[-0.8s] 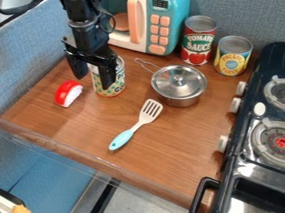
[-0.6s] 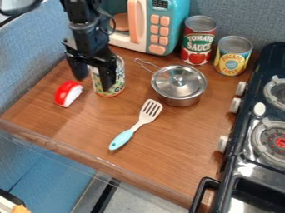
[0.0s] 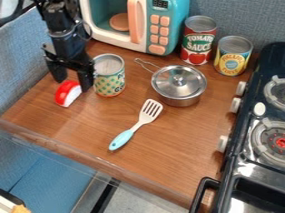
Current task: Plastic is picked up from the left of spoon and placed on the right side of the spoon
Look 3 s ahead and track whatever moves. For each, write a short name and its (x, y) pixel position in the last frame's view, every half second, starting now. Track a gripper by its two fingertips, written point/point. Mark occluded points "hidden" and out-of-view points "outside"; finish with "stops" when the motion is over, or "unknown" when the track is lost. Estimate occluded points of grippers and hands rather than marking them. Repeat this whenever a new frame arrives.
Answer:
red and white toy sushi: (69, 93) (68, 92) (71, 88) (83, 85) (140, 106) (161, 133) (166, 140)
black robot gripper: (60, 82)/(85, 92) (60, 88)/(83, 96) (63, 87)/(84, 94) (73, 87)/(94, 93) (129, 106)/(152, 115) (149, 133)/(172, 143) (149, 138)/(180, 150)

